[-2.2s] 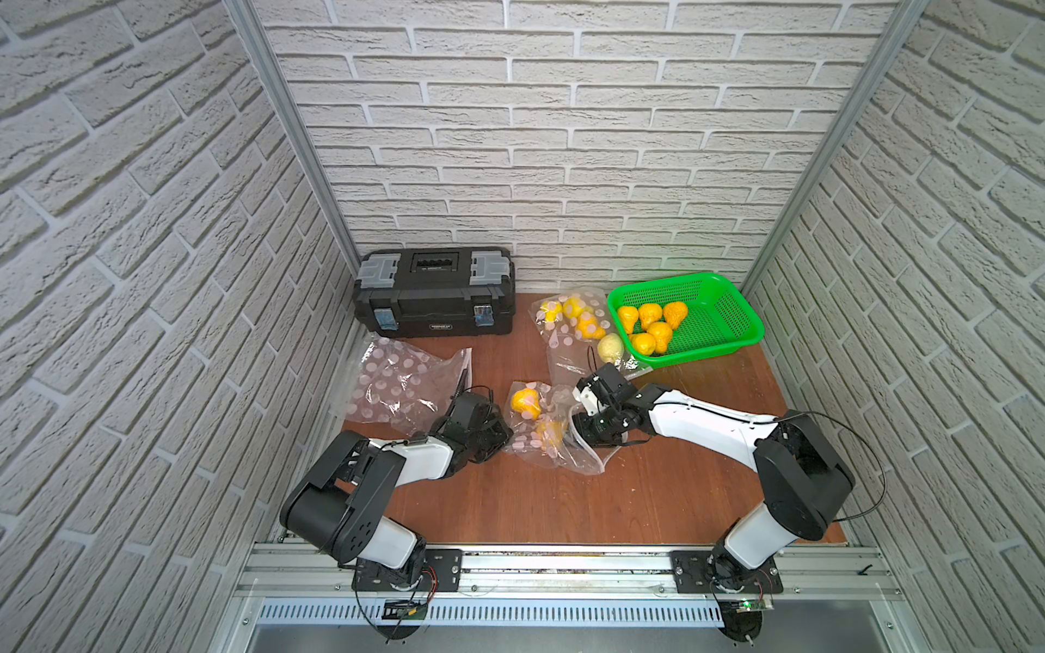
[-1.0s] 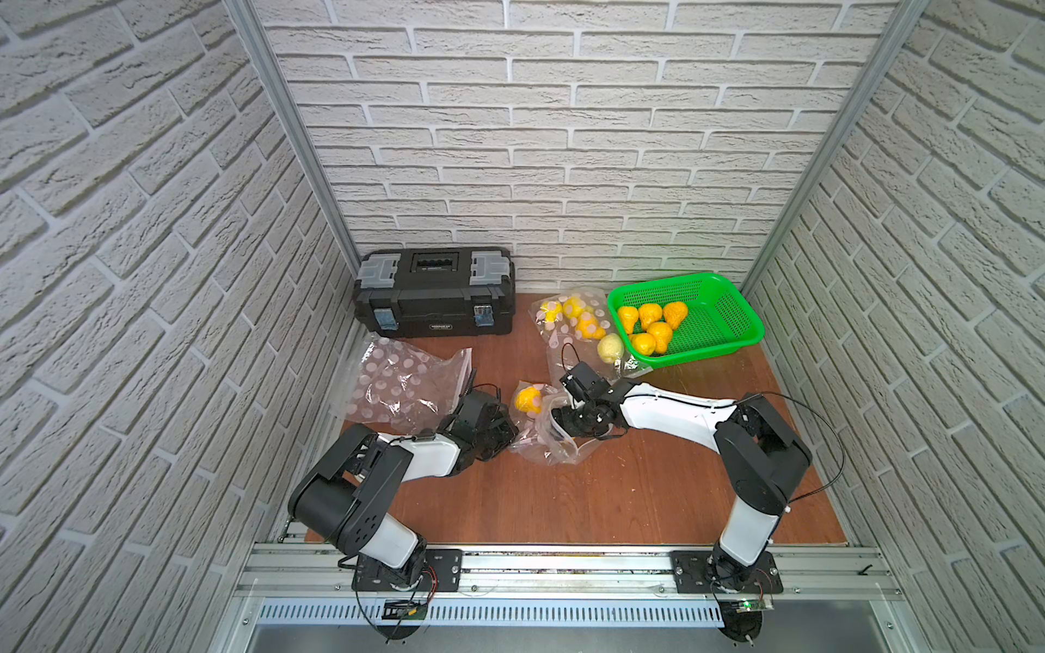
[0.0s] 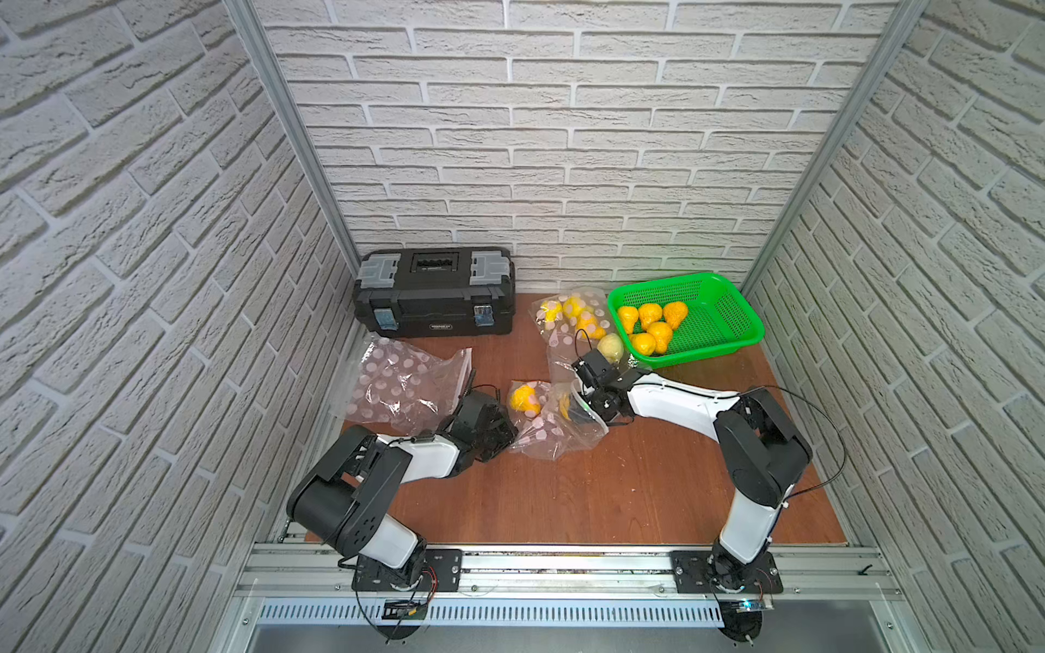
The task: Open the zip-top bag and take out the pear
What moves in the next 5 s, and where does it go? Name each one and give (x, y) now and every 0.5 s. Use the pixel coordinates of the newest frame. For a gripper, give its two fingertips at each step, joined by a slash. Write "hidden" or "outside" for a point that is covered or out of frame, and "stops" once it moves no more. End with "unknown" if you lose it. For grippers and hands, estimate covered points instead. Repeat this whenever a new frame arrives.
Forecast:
yellow-orange pear: (570, 408) (597, 413) (638, 384) (674, 335) (683, 324) (680, 339) stops
yellow-orange pear: (524, 400) (523, 399) (521, 398) (521, 398) (518, 399) (514, 401) (513, 402) (513, 402) (510, 403) (511, 397) (502, 408)
robot's left gripper: (515, 431)/(515, 431) (510, 430)/(510, 430) (507, 429)/(507, 429) (505, 430)/(505, 430) (505, 431)/(505, 431) (493, 436)/(498, 431) (475, 403)/(491, 393) (489, 382)/(505, 373) (502, 381)/(505, 379) (501, 367)/(501, 367) (496, 348)/(496, 348)
robot's right gripper: (572, 413)/(587, 412) (593, 420)/(604, 420) (639, 405)/(649, 407) (680, 329)/(690, 334) (680, 340)/(689, 344) (682, 335)/(701, 342) (661, 352)/(675, 356) (606, 416)/(616, 419) (573, 427)/(579, 430) stops

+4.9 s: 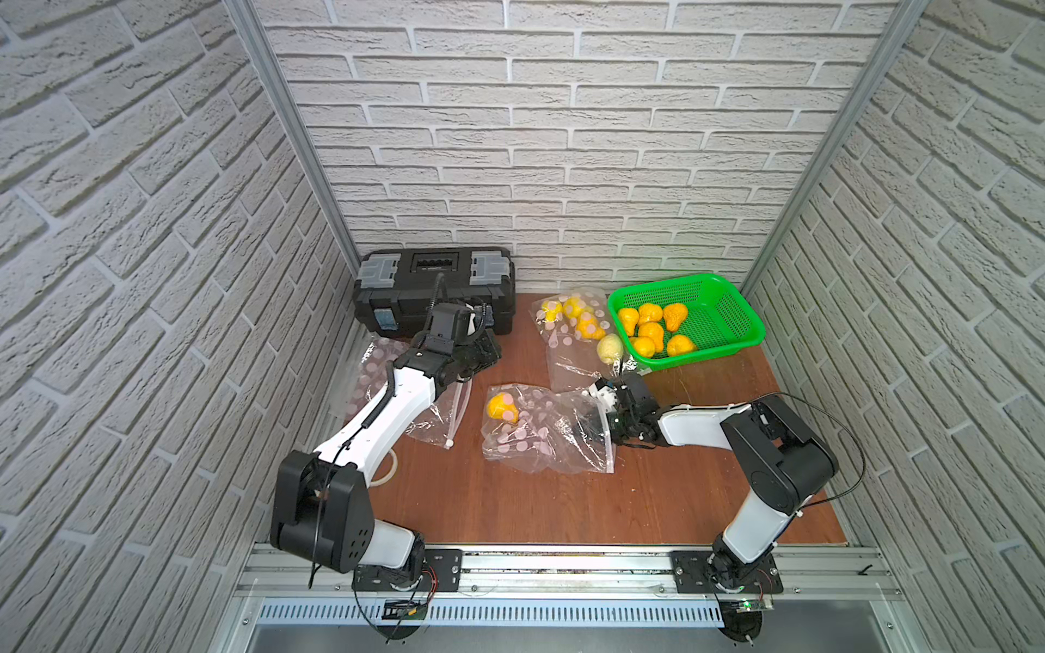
yellow-orange pear: (501, 408) (505, 406) (508, 405) (513, 402) (520, 393) (528, 403) (533, 414) stops
robot's left gripper: (500, 349)/(500, 349) (480, 394)/(498, 386) (500, 397)/(504, 395) (504, 369)/(504, 369) (512, 360)/(512, 360) (522, 372)/(522, 372) (531, 399)/(531, 399) (533, 403)/(533, 403) (523, 401)/(523, 401) (509, 391)/(520, 387) (512, 378)/(525, 374)
robot's right gripper: (572, 432)/(578, 435) (572, 432)/(585, 437) (580, 428)/(595, 434) (575, 436)/(587, 443) (570, 433)/(581, 439) (555, 439)/(566, 434) (539, 434)/(551, 424) (544, 423)/(559, 413) (558, 415)/(572, 407) stops

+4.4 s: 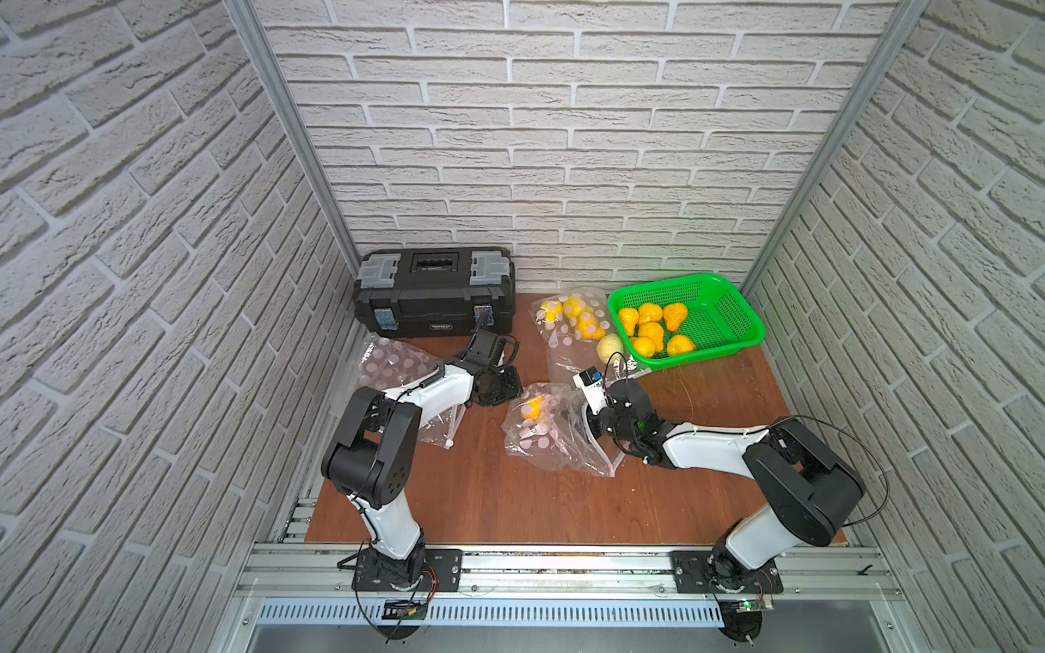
clear dotted zip-top bag: (562, 429) (562, 432) (563, 434) (564, 434) (566, 429) (565, 428) (564, 429) (562, 429) (560, 428) (586, 444) (581, 433)
robot's left gripper: (513, 394)/(522, 391) (510, 373)/(524, 369) (521, 398)/(529, 397) (536, 402)/(536, 402) (537, 403)/(537, 403) (536, 405)/(536, 405) (539, 407)/(539, 407) (541, 407)/(541, 407) (538, 406)/(538, 406) (513, 405)/(514, 405) (539, 418)/(555, 409)
robot's right gripper: (562, 414)/(569, 410) (564, 416)/(568, 413) (563, 419)/(570, 412) (543, 423)/(558, 407) (547, 418)/(564, 401) (571, 404)/(574, 401) (550, 418)/(558, 406) (537, 428)/(550, 408) (539, 425)/(549, 412) (567, 442)/(579, 428) (559, 425)/(570, 408)

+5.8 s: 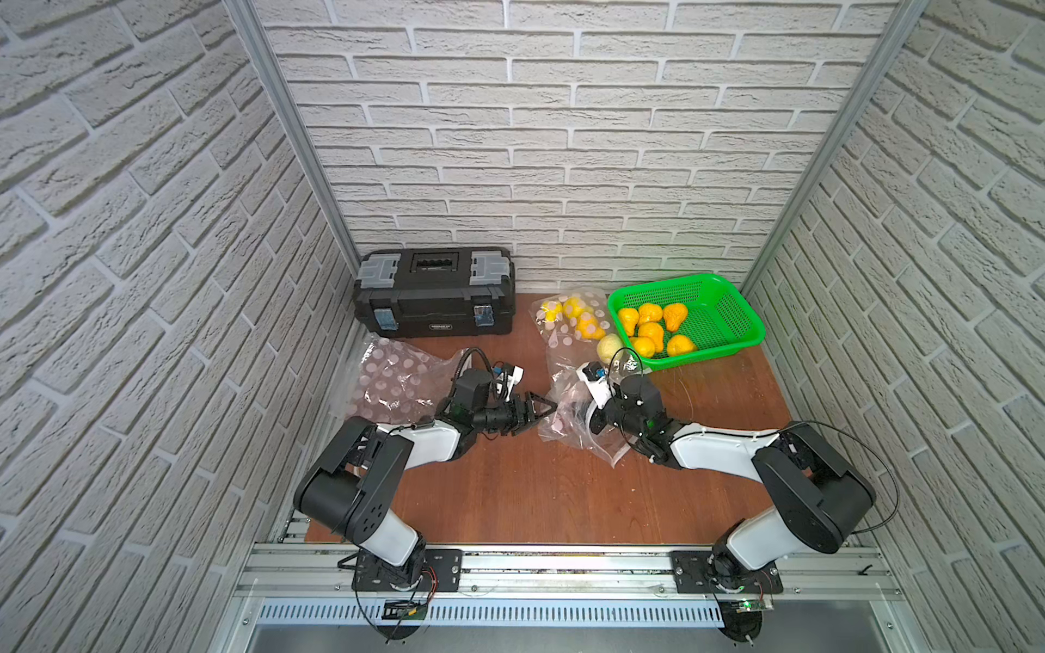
clear dotted zip-top bag: (583, 415) (580, 412) (564, 421) (546, 422) (536, 416) (478, 396) (440, 385) stops
yellow-orange pear: hidden hidden hidden (593, 420) (619, 411) (635, 379) (648, 341) (660, 313) (672, 324) (676, 333) (679, 338)
robot's left gripper: (543, 419)/(557, 410) (552, 421)/(556, 419) (517, 416)/(517, 416) (494, 432)/(494, 432) (478, 430)/(478, 430) (449, 377)/(449, 377) (362, 389)/(365, 388) (338, 393)/(374, 378) (418, 363)/(453, 359) (519, 353)/(548, 353) (536, 368)/(564, 366)
robot's right gripper: (564, 402)/(580, 388) (556, 404)/(570, 390) (564, 418)/(578, 405) (570, 425)/(583, 412) (604, 414)/(619, 406) (625, 366)/(643, 365) (643, 336)/(663, 336) (650, 305)/(670, 307) (670, 317)/(689, 322) (659, 331)/(685, 336) (664, 313)/(693, 316)

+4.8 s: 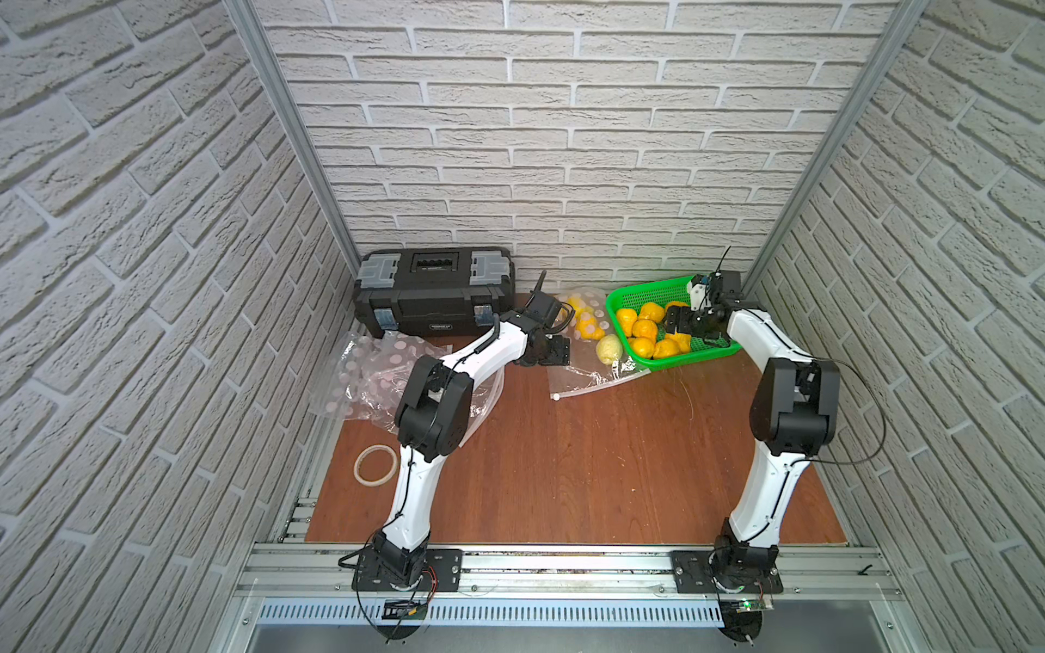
clear dotted zip-top bag: (438, 389) (438, 389) (438, 389) (440, 389) (442, 390) (444, 393) (451, 402) (459, 412) (463, 417) stops
zip-top bag of mixed fruit: (585, 341) (585, 341) (583, 344) (579, 348) (582, 358) (587, 370) (586, 394) (584, 420) stops
pale yellow pear: (609, 348) (608, 348) (607, 349) (600, 356) (604, 363) (612, 371) (617, 396) (621, 426) stops
yellow-orange pear: (589, 326) (589, 326) (588, 329) (581, 339) (585, 350) (591, 360) (593, 401) (594, 449) (593, 465) (590, 459) (588, 454)
yellow pear: (573, 307) (573, 307) (573, 310) (568, 321) (567, 336) (567, 353) (570, 405) (575, 465) (577, 486) (577, 479) (578, 472)
bright yellow pear: hidden (552, 313) (553, 315) (551, 323) (550, 338) (549, 354) (550, 403) (551, 459) (552, 477) (552, 471) (552, 464)
robot's left gripper: (539, 359)/(567, 358) (547, 372)/(570, 368) (560, 372)/(560, 372) (558, 357)/(558, 357) (555, 361)/(555, 361) (559, 353)/(559, 353) (542, 352)/(551, 348) (521, 319)/(545, 329) (564, 352)/(575, 370) (539, 346)/(551, 372) (568, 370)/(568, 371)
robot's right gripper: (664, 323)/(692, 327) (630, 337)/(655, 333) (589, 398)/(604, 372) (567, 414)/(573, 382) (563, 398)/(572, 365) (563, 391)/(568, 379) (580, 370)/(580, 370) (599, 345)/(599, 345) (594, 366)/(594, 366) stops

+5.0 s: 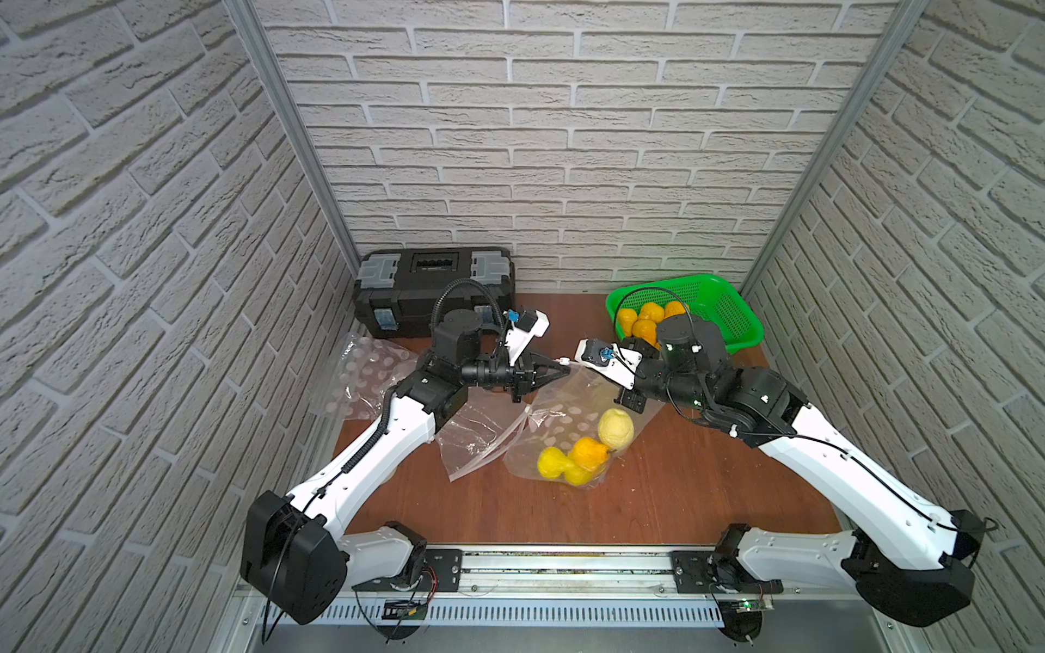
zip-top bag of mixed fruit: (581, 424) (581, 424) (580, 423) (580, 423) (579, 423) (572, 421) (568, 405) (573, 401) (580, 402) (564, 408) (553, 411)
pale yellow pear: (616, 429) (614, 429) (613, 428) (612, 428) (612, 429) (605, 426) (598, 415) (603, 414) (611, 418) (591, 421) (580, 420)
yellow-orange pear: (588, 454) (586, 453) (585, 452) (585, 452) (584, 453) (577, 451) (569, 428) (573, 417) (578, 411) (558, 415) (545, 419)
yellow pear: (578, 472) (577, 470) (575, 469) (575, 469) (574, 470) (569, 468) (579, 447) (591, 439) (601, 438) (583, 438) (572, 436)
bright yellow pear: (552, 464) (551, 462) (549, 461) (549, 460) (549, 461) (544, 461) (548, 444) (558, 437) (567, 434) (545, 435) (532, 437)
robot's left gripper: (568, 370)/(568, 371) (568, 373)/(568, 373) (567, 375)/(567, 375) (566, 374)/(566, 374) (564, 370)/(566, 376) (560, 367)/(560, 367) (520, 355)/(520, 355) (523, 355)/(523, 355) (539, 353)/(550, 364) (551, 340)/(561, 367) (555, 376)/(556, 381)
robot's right gripper: (589, 366)/(589, 366) (561, 371)/(567, 354) (558, 370)/(561, 360) (560, 367)/(563, 358) (561, 364)/(563, 360) (564, 360)/(565, 356) (615, 359)/(617, 356) (648, 357)/(651, 355) (616, 367)/(618, 364) (612, 378)/(613, 374) (613, 378)/(614, 374)

